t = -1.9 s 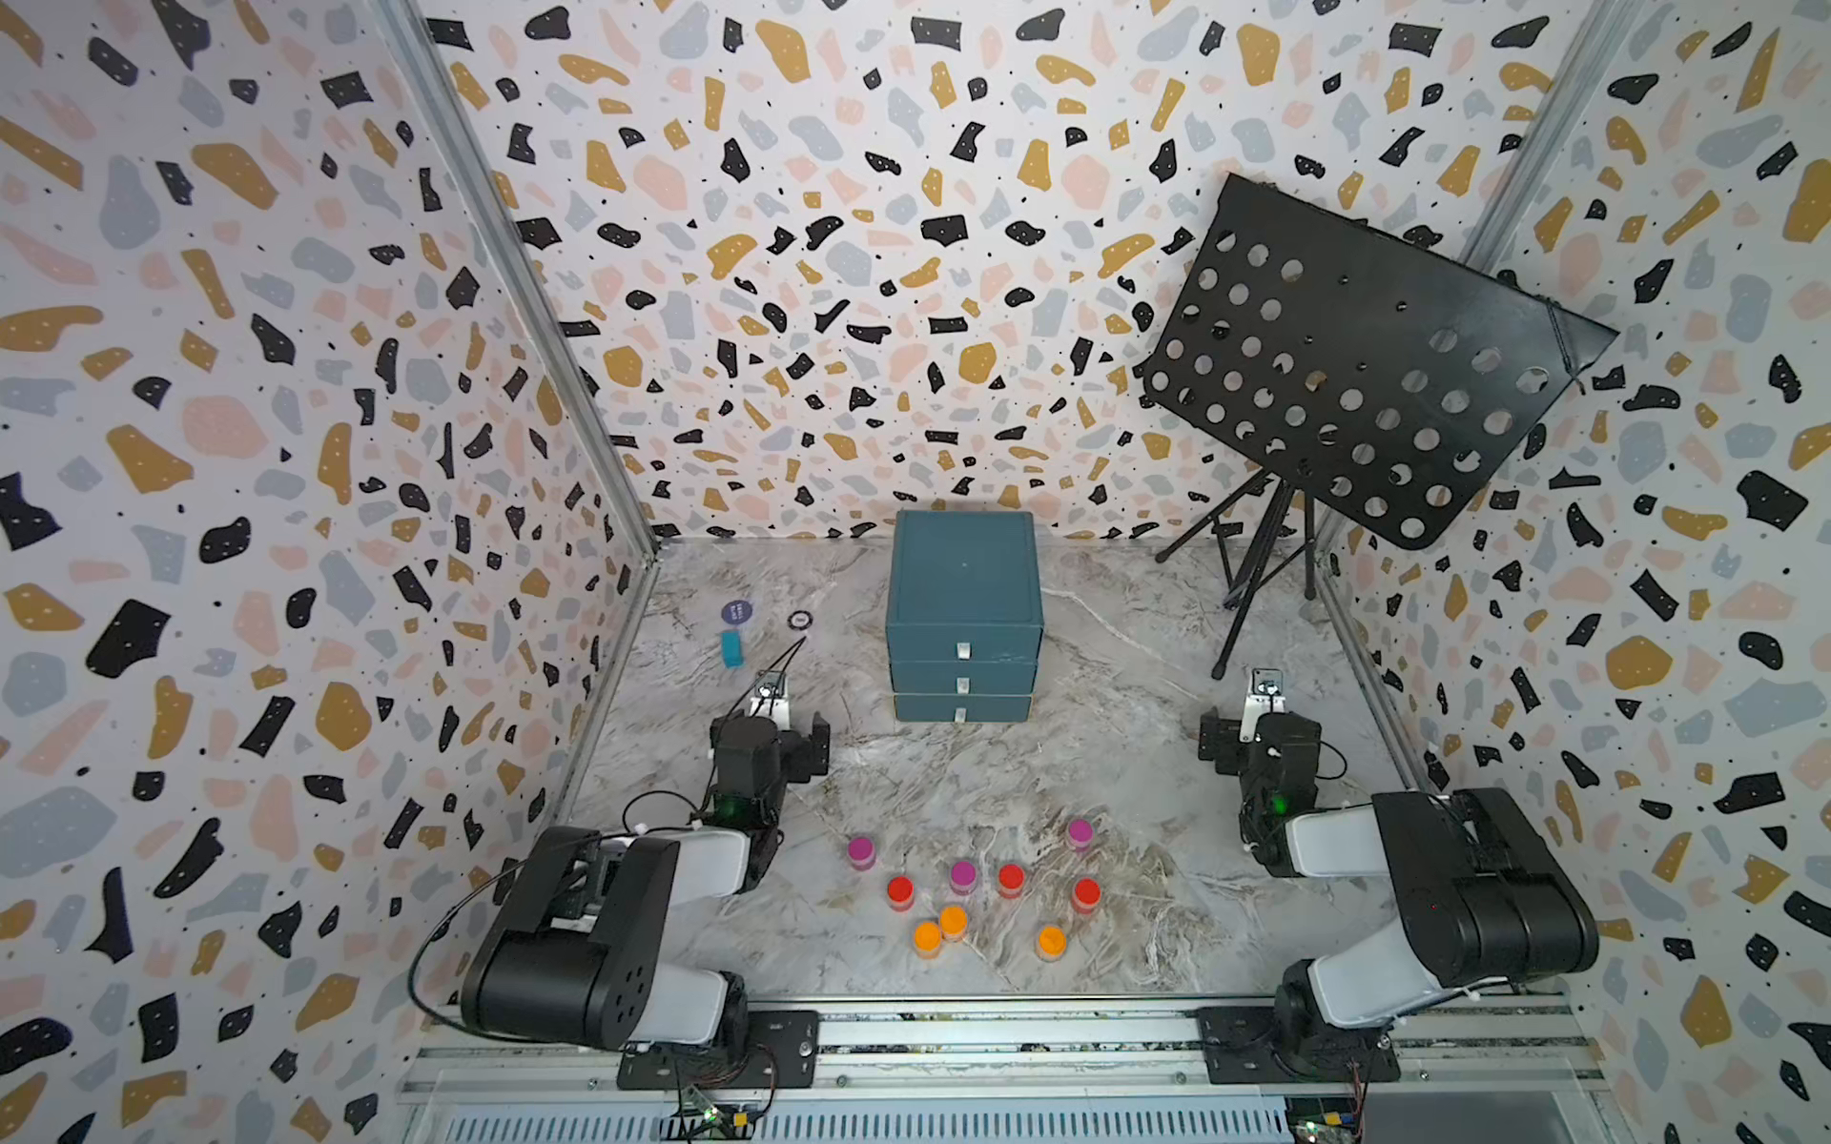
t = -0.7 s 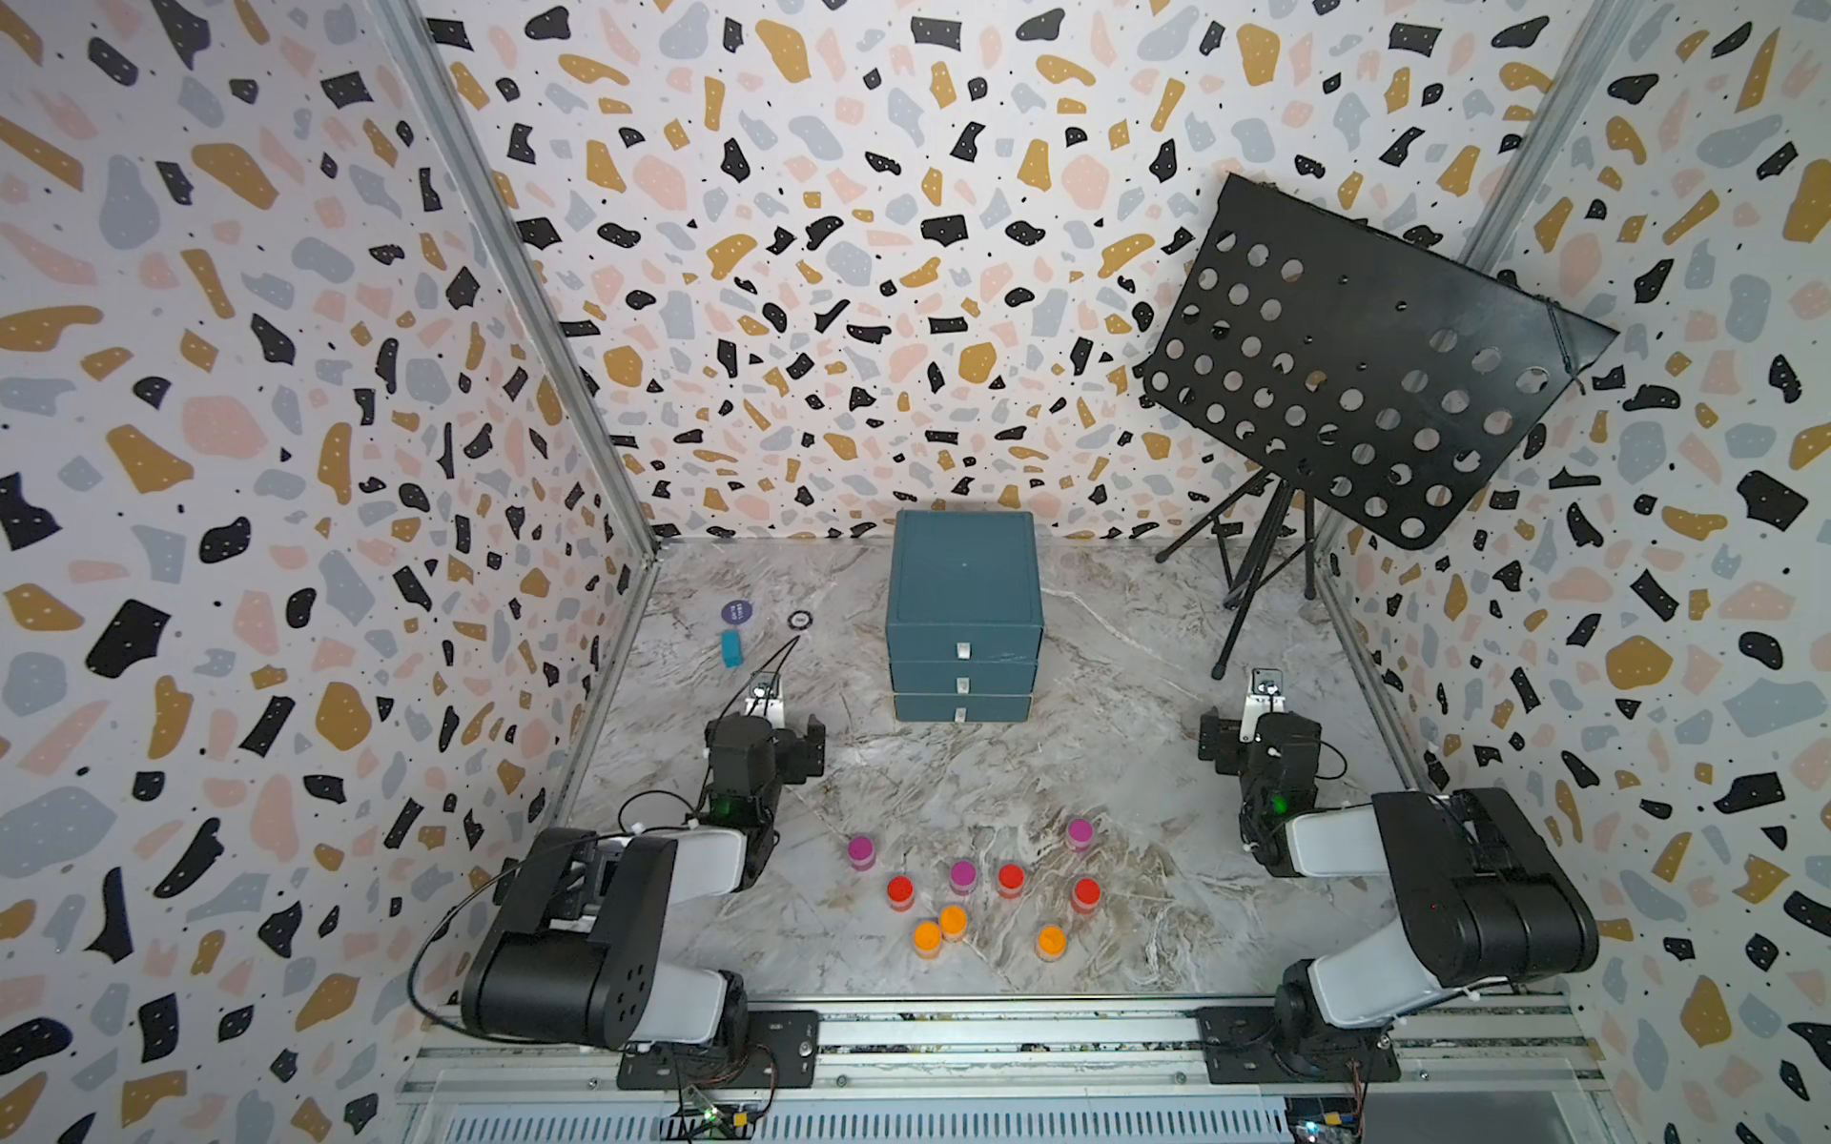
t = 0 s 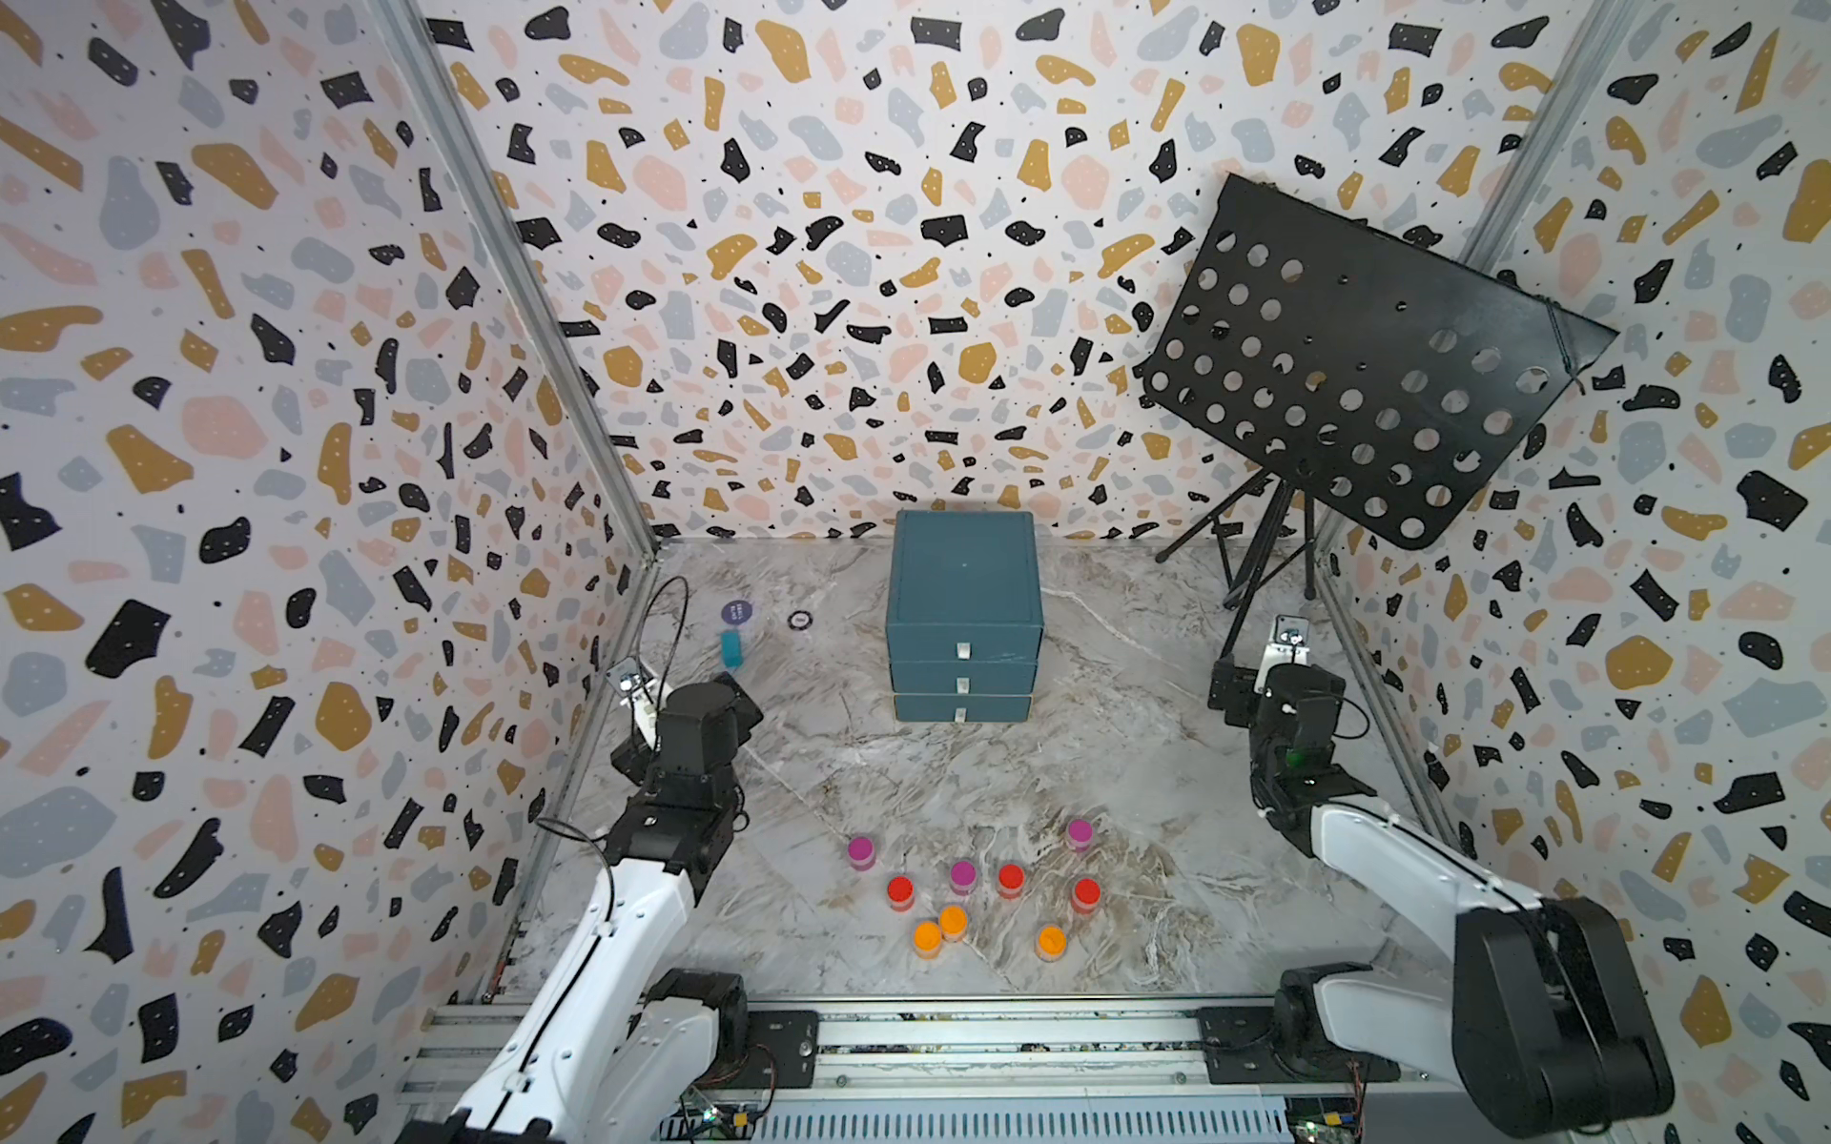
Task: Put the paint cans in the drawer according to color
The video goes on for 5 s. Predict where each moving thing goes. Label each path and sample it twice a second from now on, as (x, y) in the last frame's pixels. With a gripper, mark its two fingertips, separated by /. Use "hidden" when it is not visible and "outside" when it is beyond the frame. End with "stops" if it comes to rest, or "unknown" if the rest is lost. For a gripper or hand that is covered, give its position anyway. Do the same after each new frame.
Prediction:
left gripper: (732, 678)/(758, 715) (752, 646)/(778, 689) (821, 583)/(838, 632) (862, 558)/(875, 601) (889, 554)/(904, 591) (901, 566)/(921, 598) (919, 574)/(939, 606) stops
right gripper: (1216, 666)/(1213, 706) (1182, 681)/(1184, 729) (1110, 689)/(1127, 732) (1034, 672)/(1059, 713) (986, 657)/(1012, 693) (964, 643)/(987, 675) (982, 630)/(1003, 661) (983, 627)/(1005, 658) (985, 629)/(1003, 656) (995, 634)/(1002, 647) (998, 643)/(1004, 654)

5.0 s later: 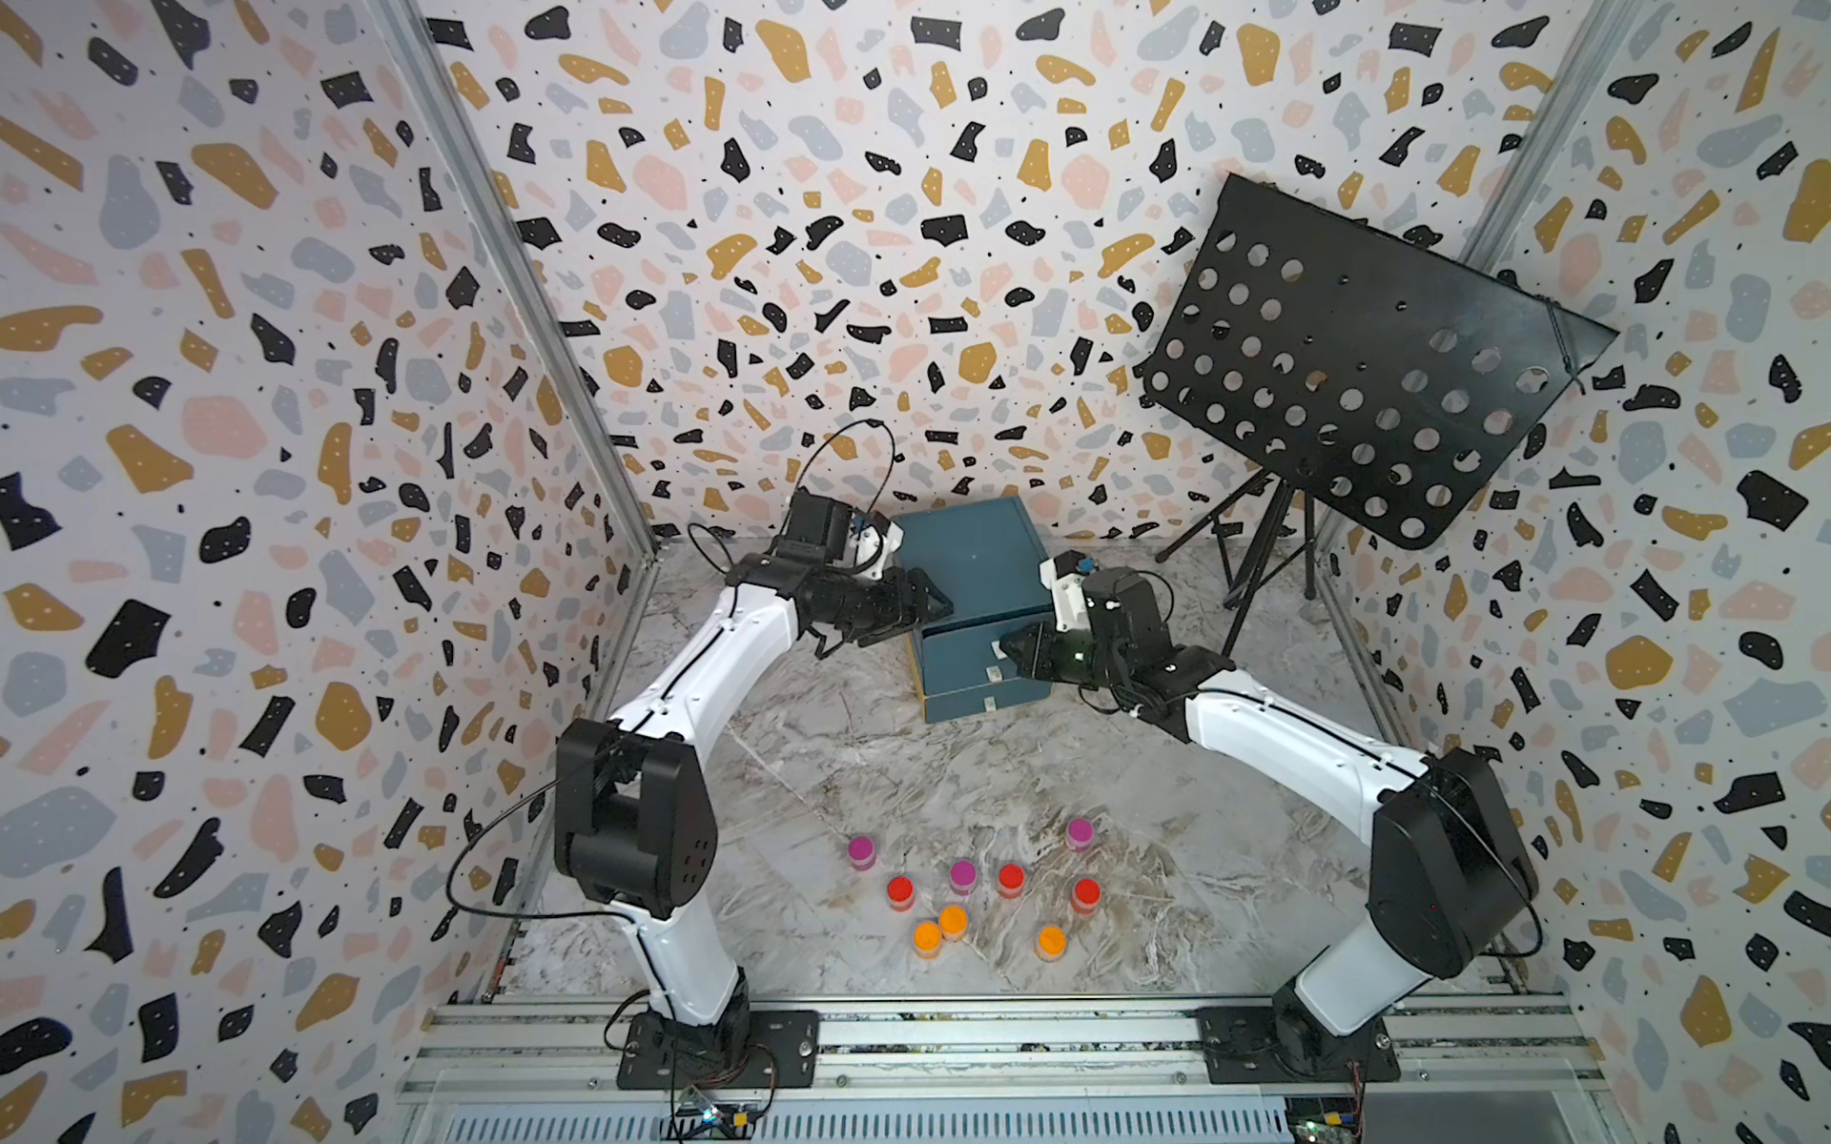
left gripper: (927, 578)/(950, 609) (927, 578)/(950, 609) (925, 572)/(946, 606) (910, 583)/(925, 623) (857, 682)/(856, 734) (837, 735)/(837, 789) (823, 746)/(828, 803) stops
right gripper: (998, 643)/(1004, 655) (1007, 669)/(1013, 681) (1020, 697)/(1037, 719) (1035, 722)/(1067, 762) (1043, 756)/(1080, 799) (1005, 800)/(1037, 841) (939, 859)/(970, 896) (899, 871)/(930, 912) (873, 876)/(904, 919) stops

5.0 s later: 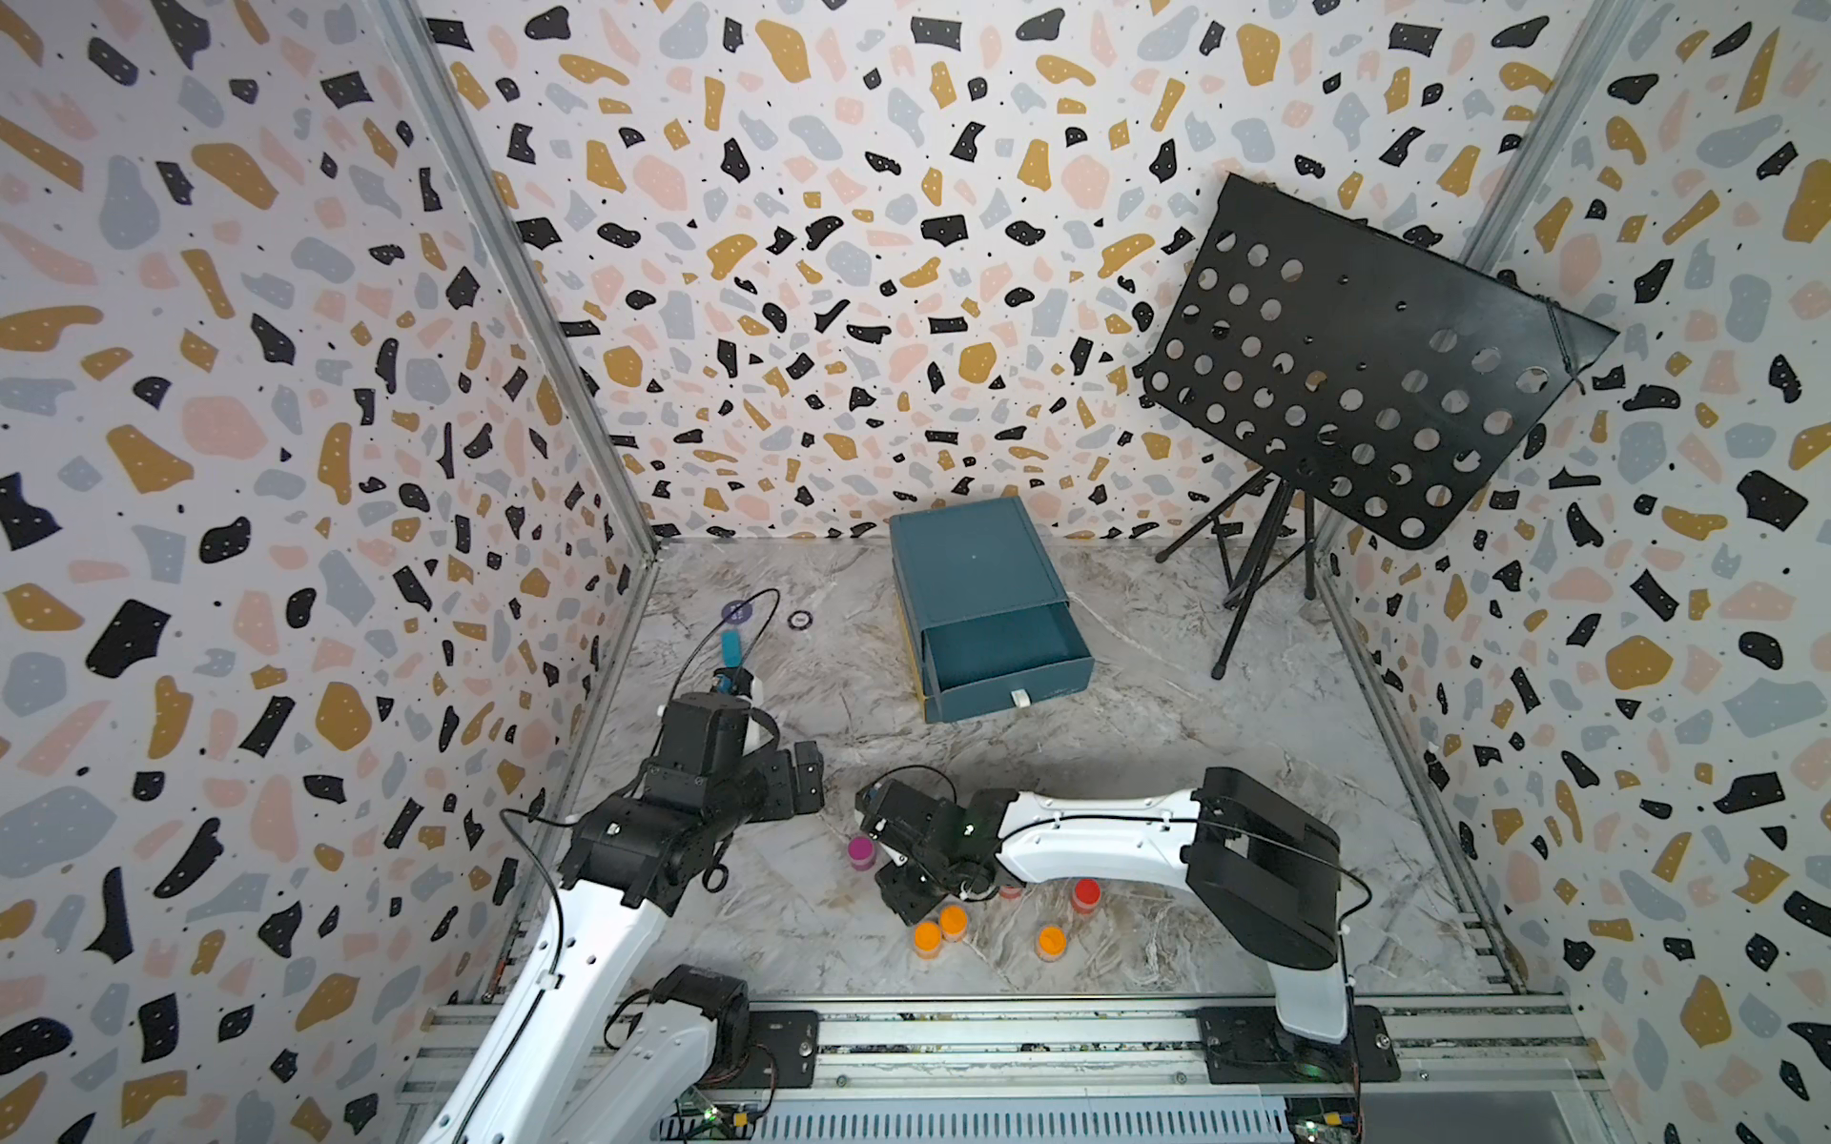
left gripper: (818, 744)/(821, 804) (818, 744)/(821, 804) (818, 744)/(821, 804) (817, 745)/(820, 805) (815, 746)/(818, 807) (815, 746)/(818, 807) (818, 746)/(821, 807) (820, 746)/(823, 806) (822, 746)/(825, 805) (824, 743)/(827, 803) (880, 613)/(890, 661)
right gripper: (878, 884)/(907, 918) (881, 861)/(913, 904) (904, 766)/(944, 818) (930, 692)/(962, 737) (953, 635)/(978, 672) (950, 646)/(976, 681) (947, 655)/(976, 689) (976, 692)/(1010, 728) (1006, 729)/(1044, 767) (1033, 767)/(1076, 807) (1040, 831)/(1080, 868)

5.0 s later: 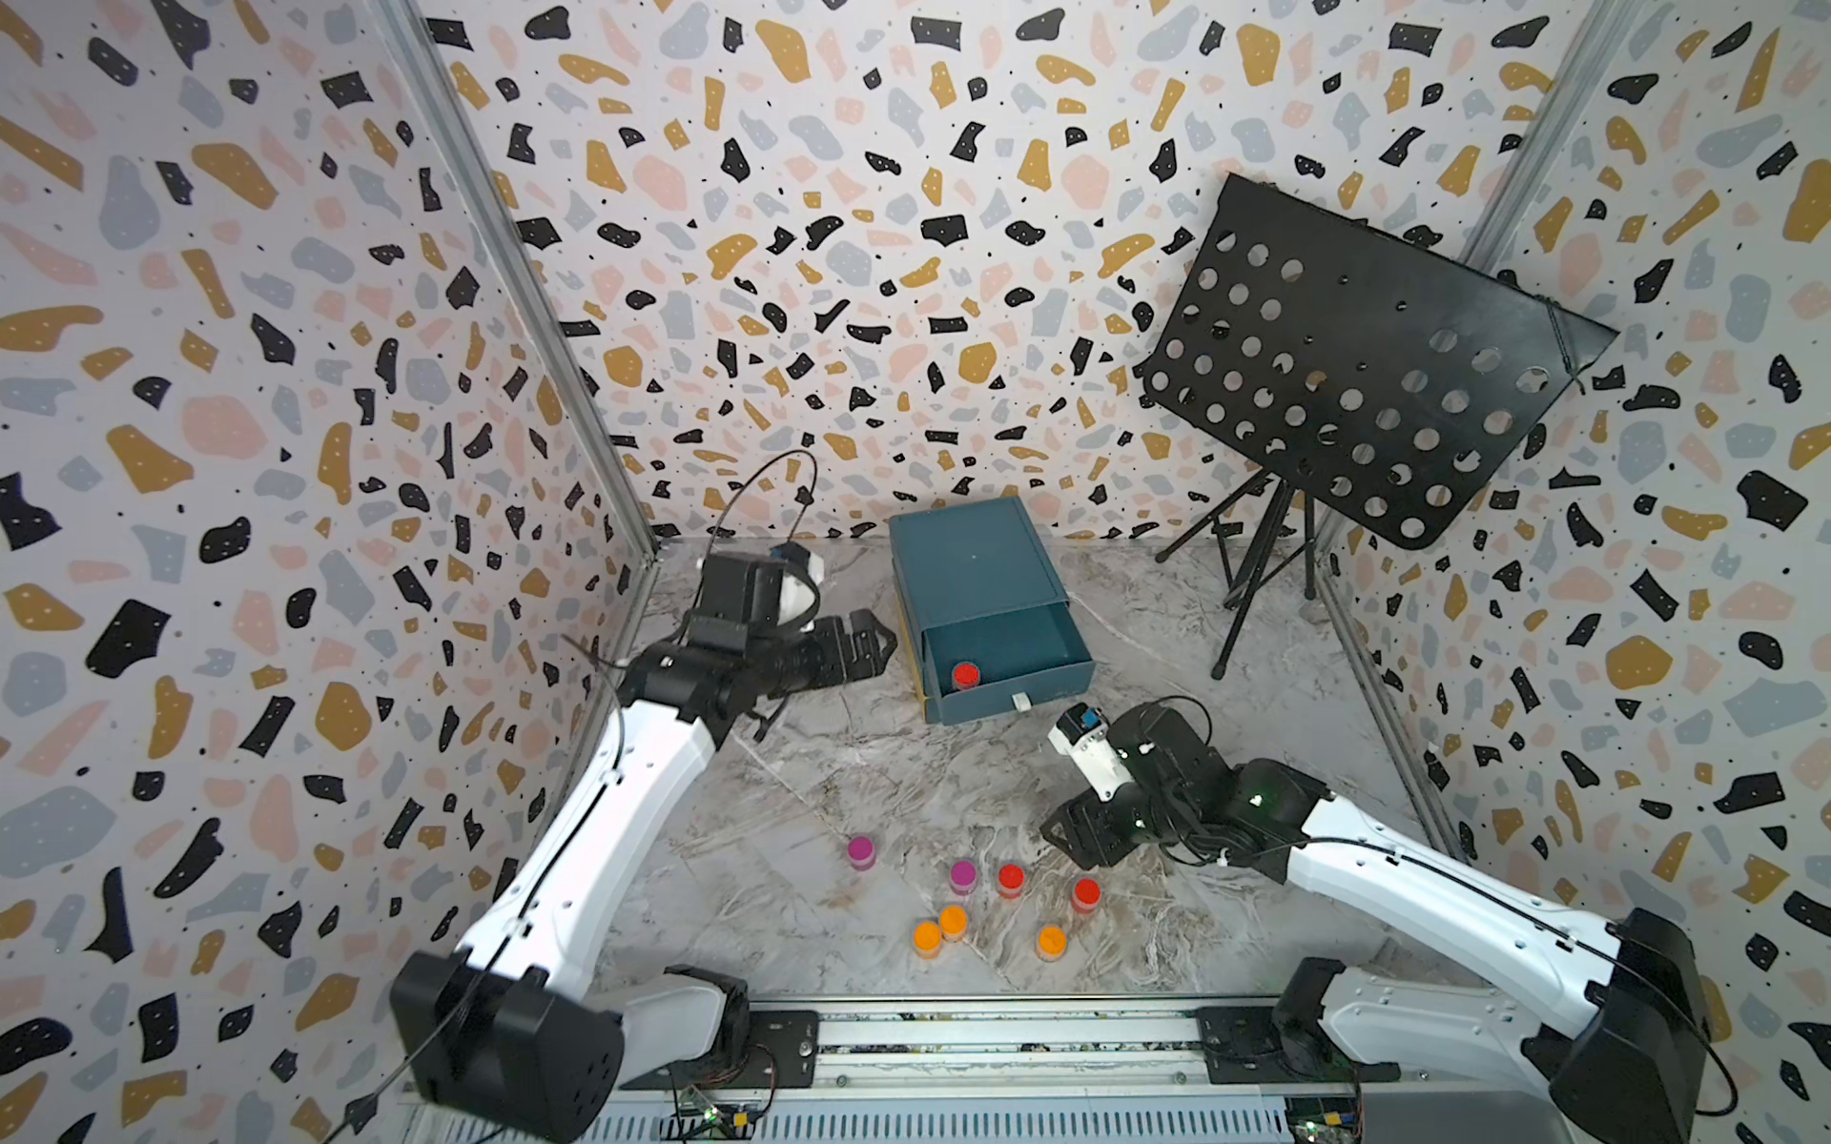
red paint can: (1010, 878) (1010, 878) (1010, 878) (1010, 878) hidden hidden hidden hidden hidden (1010, 678) (1005, 650)
left gripper: (878, 615)/(887, 664) (908, 582)/(926, 623) (922, 568)/(945, 604) stops
right gripper: (1041, 829)/(1081, 867) (1026, 849)/(1064, 886) (1013, 859)/(1050, 897) (1003, 860)/(1038, 902) (992, 867)/(1027, 908) (987, 872)/(1022, 915) (990, 872)/(1021, 913) (990, 849)/(1023, 892) (991, 799)/(1027, 846) (995, 701)/(1034, 752) (991, 647)/(1026, 689)

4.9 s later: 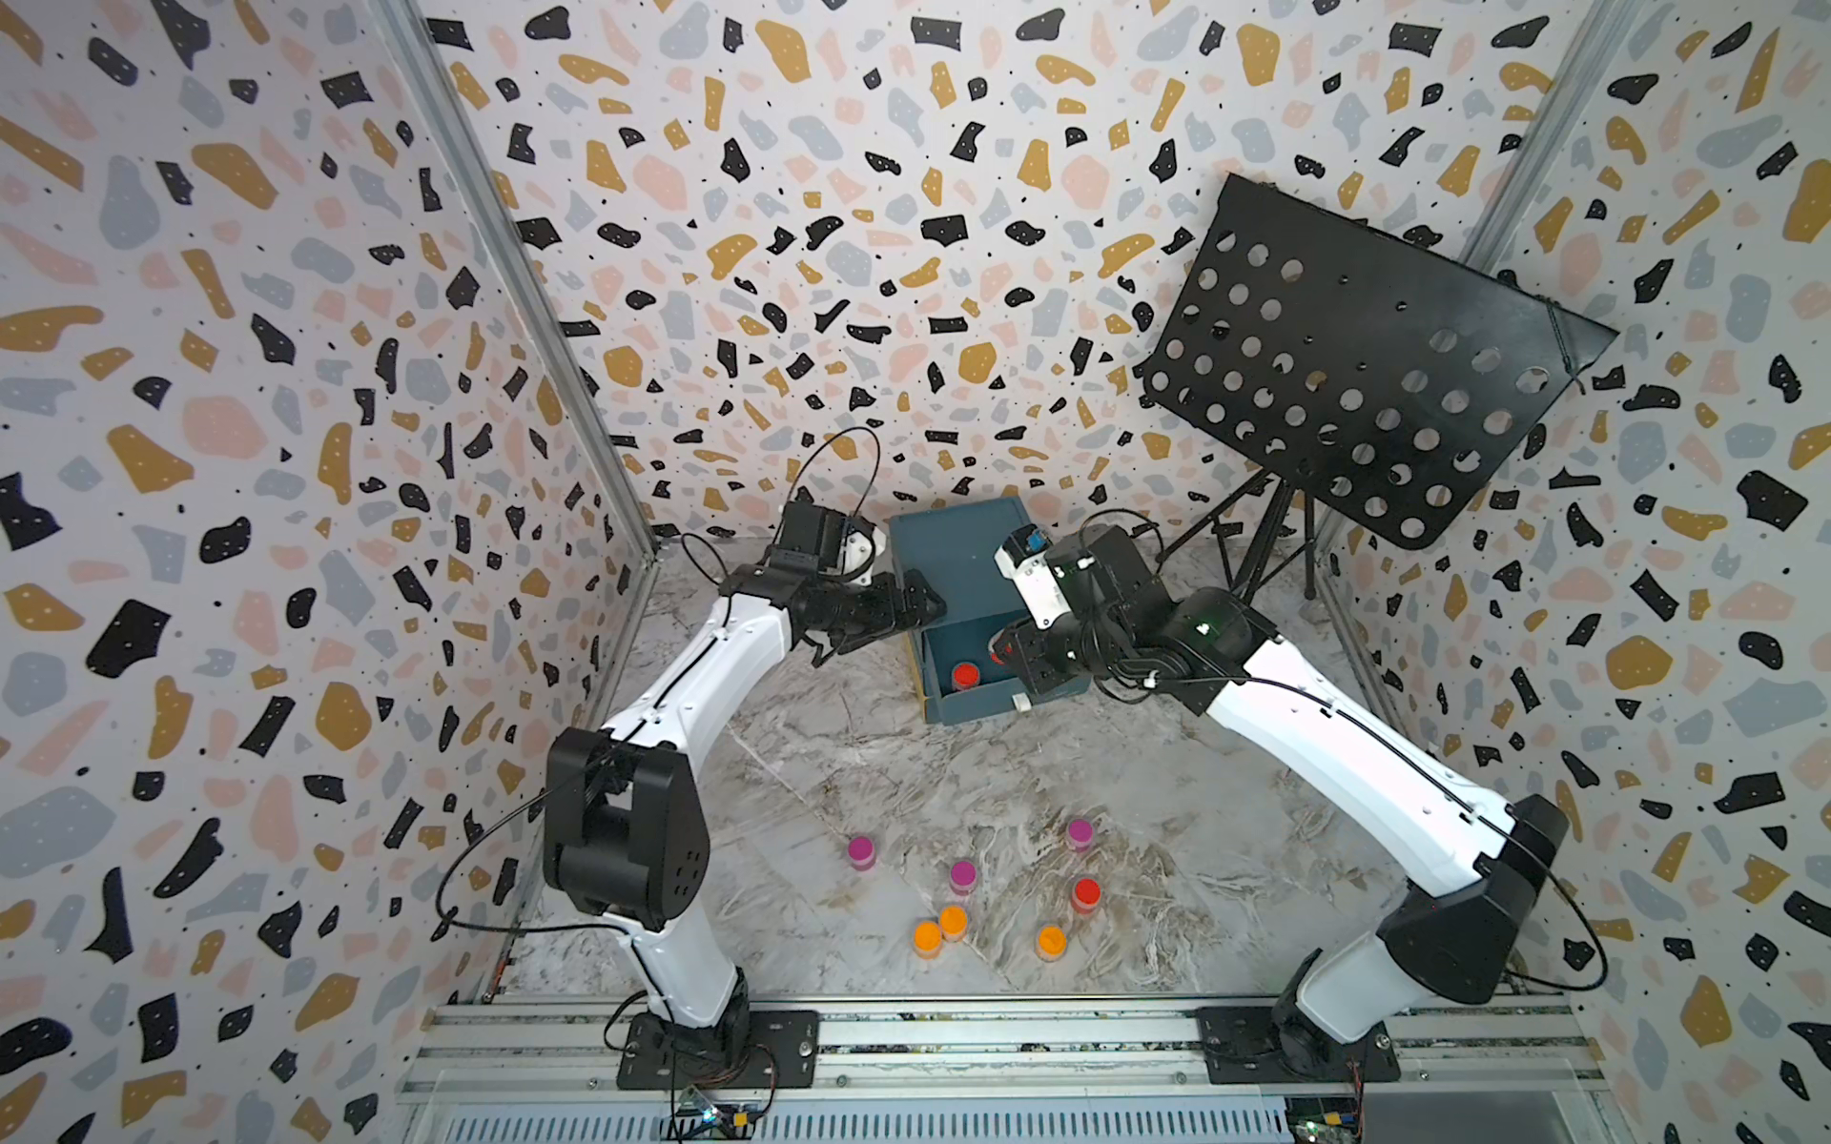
right gripper: (990, 646)/(1027, 689) (996, 652)/(1021, 686) (994, 657)/(1021, 690) (990, 660)/(1021, 693) (997, 664)/(1035, 706) (1071, 708)/(1109, 760) (1103, 783)/(1128, 832) (1092, 817)/(1115, 861) (1078, 823)/(1104, 864) (1072, 839)/(1102, 879) (1065, 857)/(1093, 897)

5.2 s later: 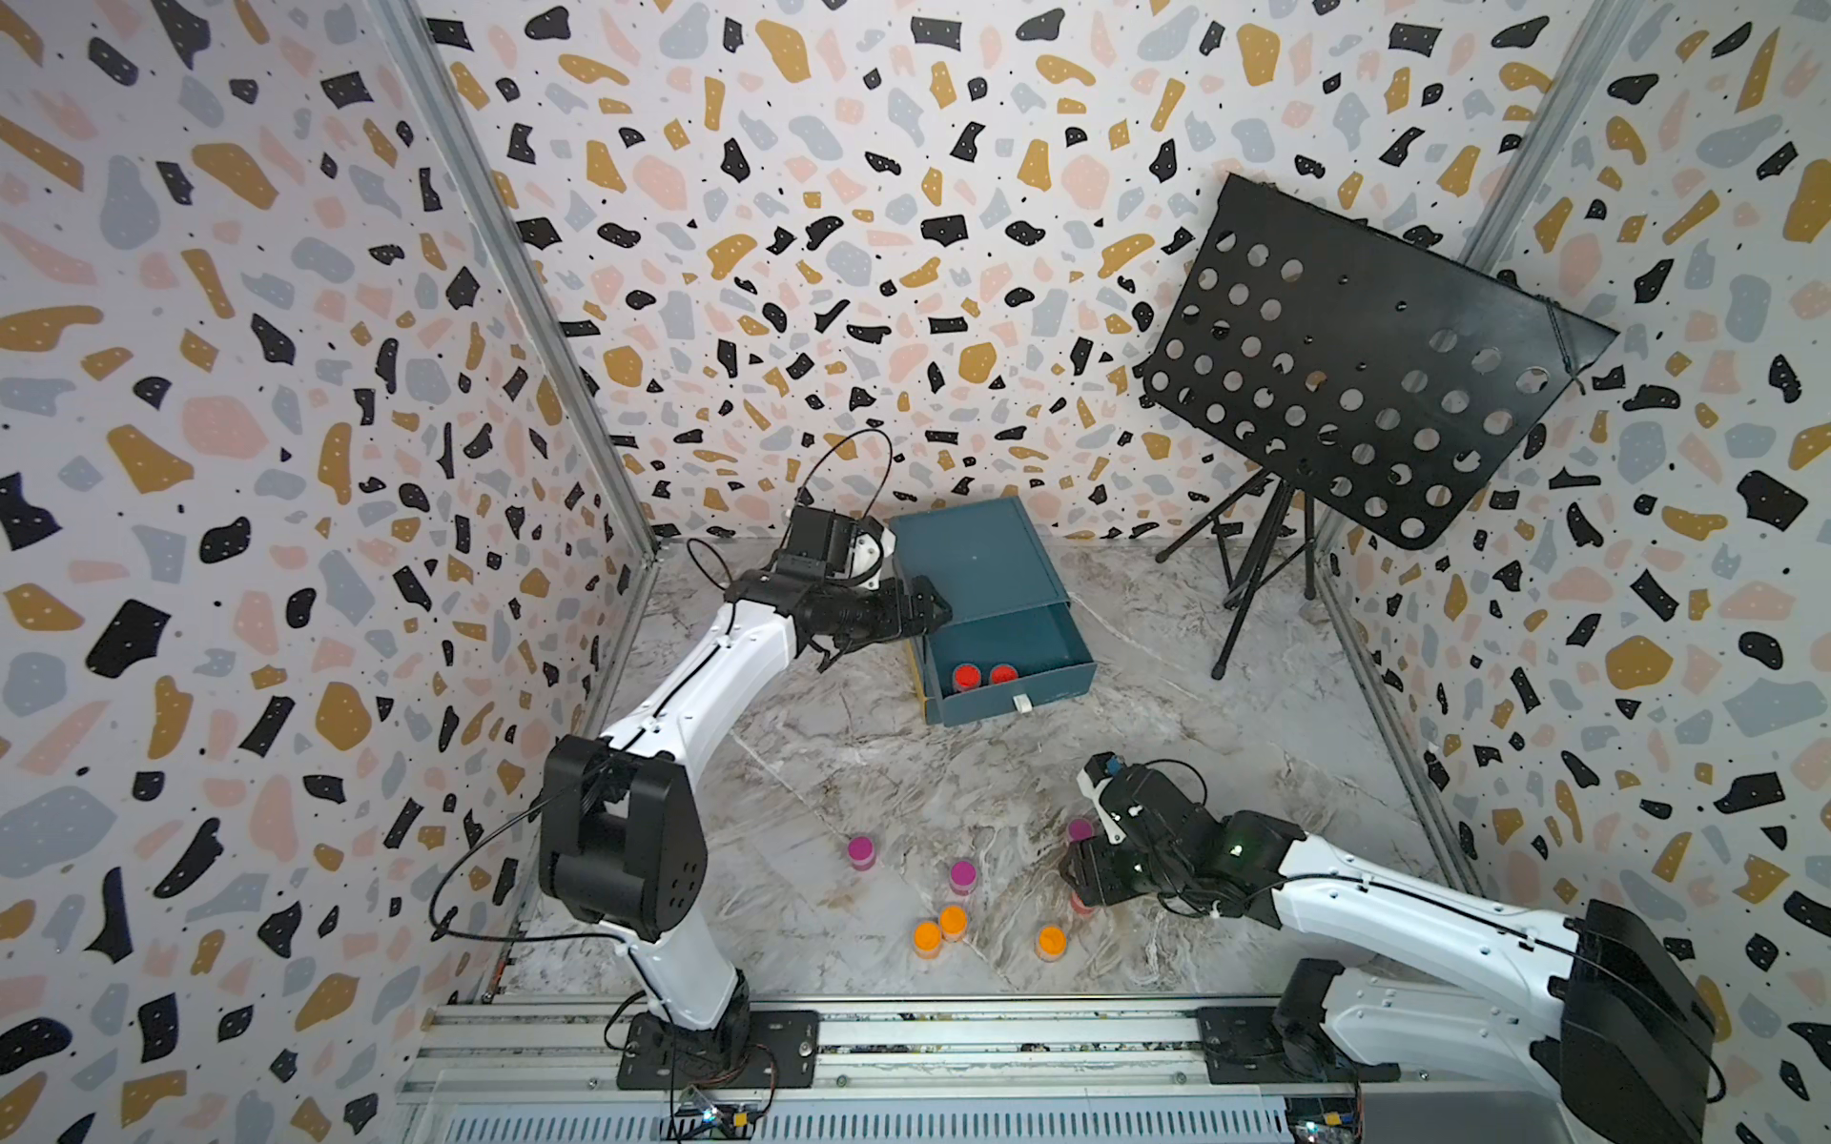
red paint can: (1084, 892) hidden hidden hidden hidden (1088, 771) (1063, 666) (1025, 650) (1027, 666) stops
right gripper: (1061, 864)/(1087, 904) (1061, 878)/(1087, 915) (1065, 884)/(1089, 921) (1072, 887)/(1092, 921) (1078, 842)/(1103, 891) (1075, 765)/(1110, 815) (1051, 659)/(1081, 701) (1013, 640)/(1039, 668) (1015, 649)/(1042, 674) (1028, 651)/(1065, 689) (1076, 666)/(1119, 715)

